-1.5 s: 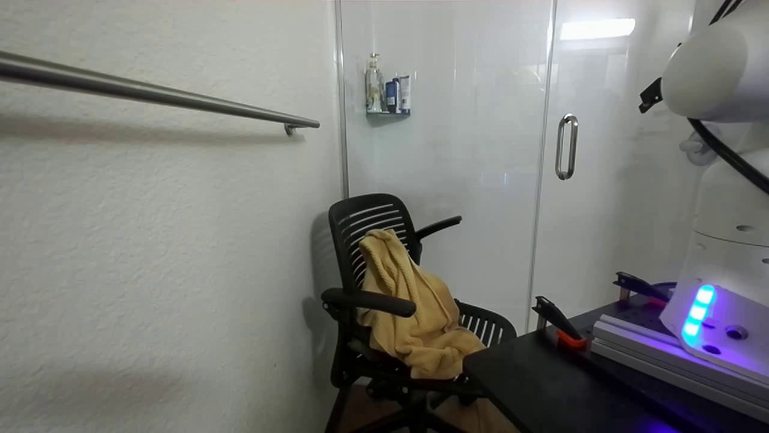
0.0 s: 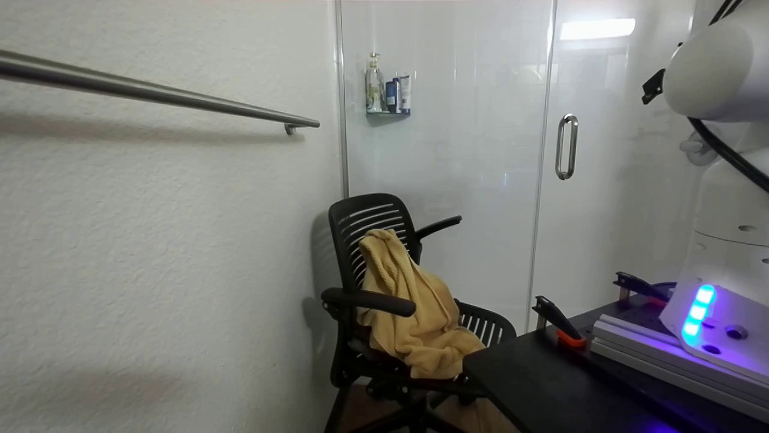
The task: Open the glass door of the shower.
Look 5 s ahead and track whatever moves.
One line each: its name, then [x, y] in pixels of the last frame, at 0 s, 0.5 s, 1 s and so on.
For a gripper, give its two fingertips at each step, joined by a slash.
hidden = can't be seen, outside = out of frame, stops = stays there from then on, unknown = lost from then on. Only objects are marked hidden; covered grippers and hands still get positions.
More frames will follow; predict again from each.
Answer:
gripper: [681, 94]/[644, 100] [674, 98]/[637, 103] [639, 105]/[607, 107] [622, 116]/[592, 121] [633, 118]/[602, 123] [611, 129]/[584, 133] [602, 138]/[577, 141] [595, 141]/[570, 144] [595, 136]/[570, 141] [579, 147]/[555, 149] [571, 152]/[559, 153]

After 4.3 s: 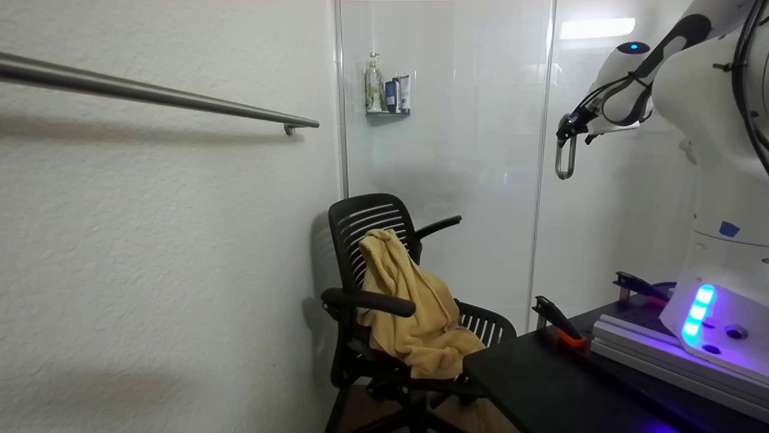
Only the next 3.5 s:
glass shower door with metal handle: [613, 168] [613, 168] [613, 168] [615, 169] [621, 170] [629, 171] [639, 173] [652, 174]
gripper: [585, 141]/[561, 145] [573, 150]/[555, 152] [571, 152]/[565, 153] [575, 153]/[569, 153] [589, 154]/[582, 154] [611, 155]/[604, 155] [633, 155]/[625, 156] [665, 155]/[656, 156]

